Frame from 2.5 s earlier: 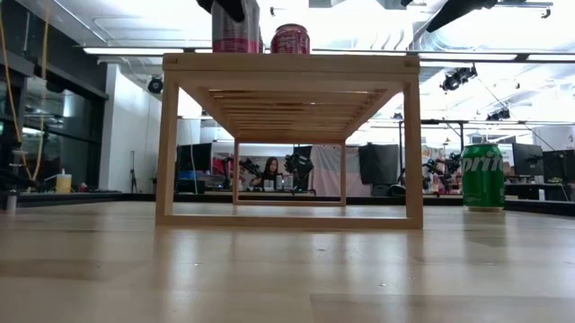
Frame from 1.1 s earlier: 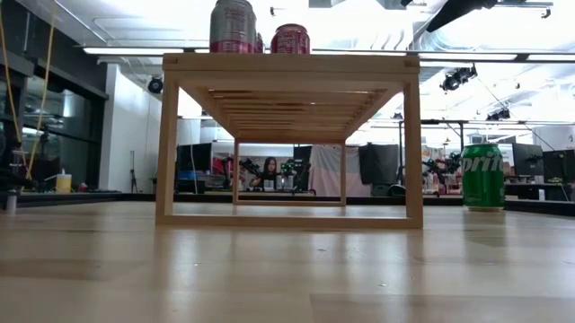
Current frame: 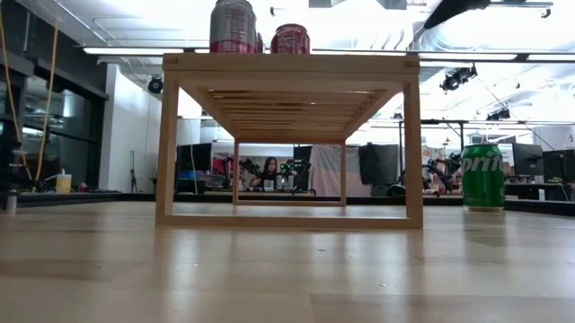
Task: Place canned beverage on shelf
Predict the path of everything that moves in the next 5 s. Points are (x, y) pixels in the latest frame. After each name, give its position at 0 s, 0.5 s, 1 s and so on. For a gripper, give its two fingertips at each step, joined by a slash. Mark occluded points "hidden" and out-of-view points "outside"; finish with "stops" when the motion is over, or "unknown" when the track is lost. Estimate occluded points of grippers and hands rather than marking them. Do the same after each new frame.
robot's right gripper: outside/(424, 29) outside outside outside outside outside outside outside outside/(330, 6) (311, 18)/(323, 34) (313, 21)/(325, 38)

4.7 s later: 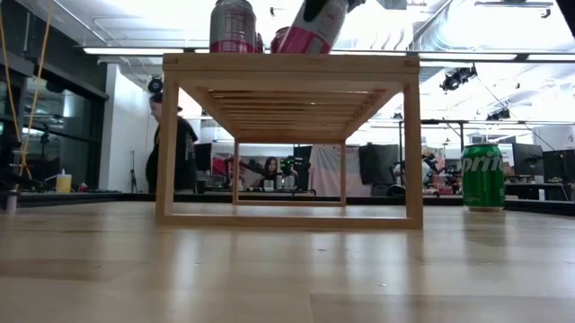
silver and pink can: (314, 27) (314, 33) (304, 29) (293, 25) (286, 30) (286, 34) stops
robot's right gripper: (313, 21)/(325, 37) (311, 20)/(325, 38) (302, 15)/(317, 34) (286, 4)/(302, 26) (276, 14)/(293, 35) (277, 21)/(293, 38) (277, 20)/(293, 38) (275, 17)/(292, 37) outside/(303, 27) (348, 10)/(352, 28) (435, 41)/(454, 54)

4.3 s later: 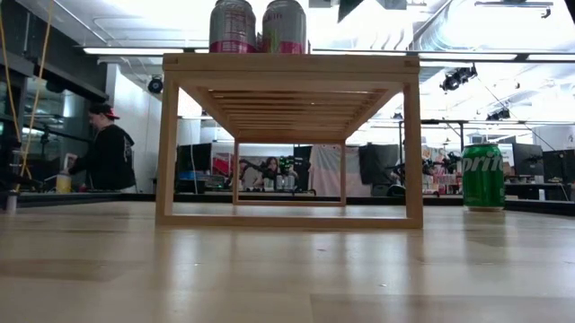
green Sprite can: (483, 177) (483, 177) (483, 177) (483, 177) (483, 177) (483, 177) (483, 177) (456, 115) hidden hidden hidden
robot's right gripper: (330, 2)/(340, 25) (416, 26)/(416, 43) (455, 92)/(502, 91) (461, 118)/(511, 112) (456, 127)/(505, 124) (457, 157)/(505, 155) (462, 168)/(501, 167) (437, 108)/(464, 108) outside outside outside

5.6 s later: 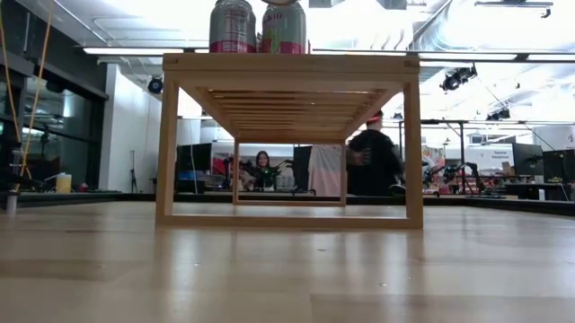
robot's right gripper: outside outside outside outside outside outside outside outside outside outside outside/(450, 21)

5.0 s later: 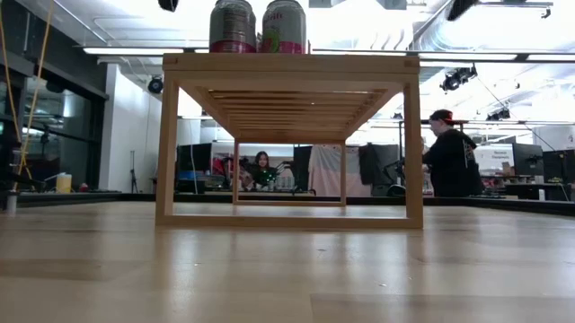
green Sprite can: hidden hidden (209, 0) (204, 0) (204, 0) (205, 0) (207, 0) (216, 0) (234, 0) (226, 5) (221, 10)
robot's right gripper: outside/(450, 21) outside outside outside outside outside outside outside outside outside outside

